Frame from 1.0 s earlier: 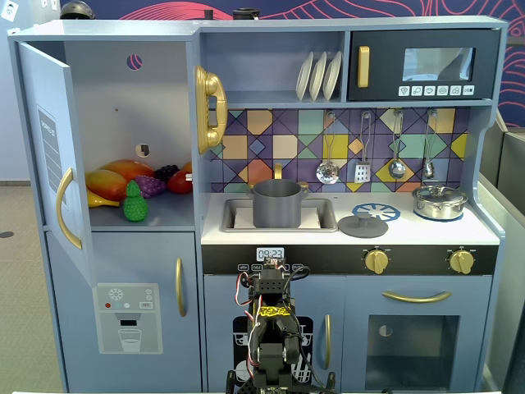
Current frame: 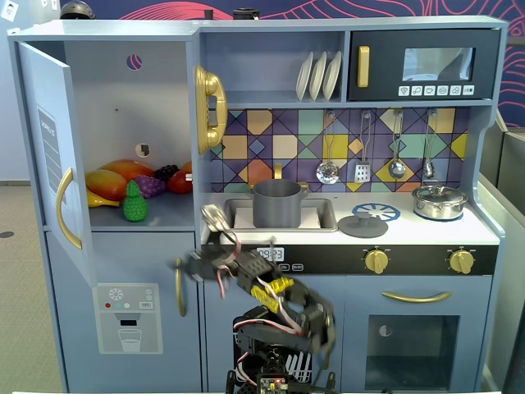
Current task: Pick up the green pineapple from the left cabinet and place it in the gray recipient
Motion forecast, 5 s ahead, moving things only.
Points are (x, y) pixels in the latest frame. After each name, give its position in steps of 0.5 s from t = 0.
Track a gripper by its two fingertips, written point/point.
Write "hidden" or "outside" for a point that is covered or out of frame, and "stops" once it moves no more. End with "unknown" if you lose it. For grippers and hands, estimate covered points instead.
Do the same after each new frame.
green toy pineapple: (135, 202) (135, 202) (135, 202) (135, 202) (135, 202) (132, 202) (187, 166) (238, 150) hidden hidden hidden
black robot gripper: (167, 264)/(173, 262) (132, 231)/(140, 228) (122, 220)/(139, 215) (122, 217)/(153, 207) (115, 212)/(148, 205) (119, 209)/(143, 204) (169, 172)/(198, 169) (222, 156)/(250, 154) (255, 160)/(282, 159) (264, 187)/(286, 186) (267, 225)/(281, 225)

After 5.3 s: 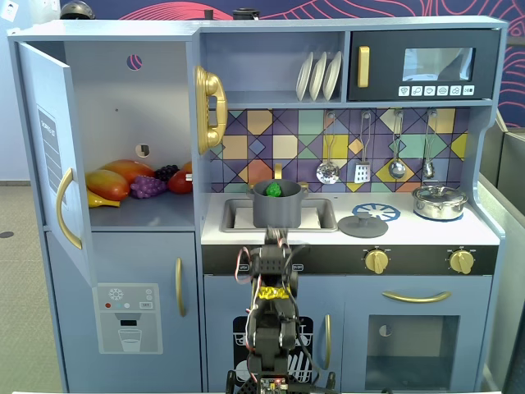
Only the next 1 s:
black robot gripper: (269, 248)/(278, 248) (269, 259)/(277, 259) (269, 270)/(275, 270)

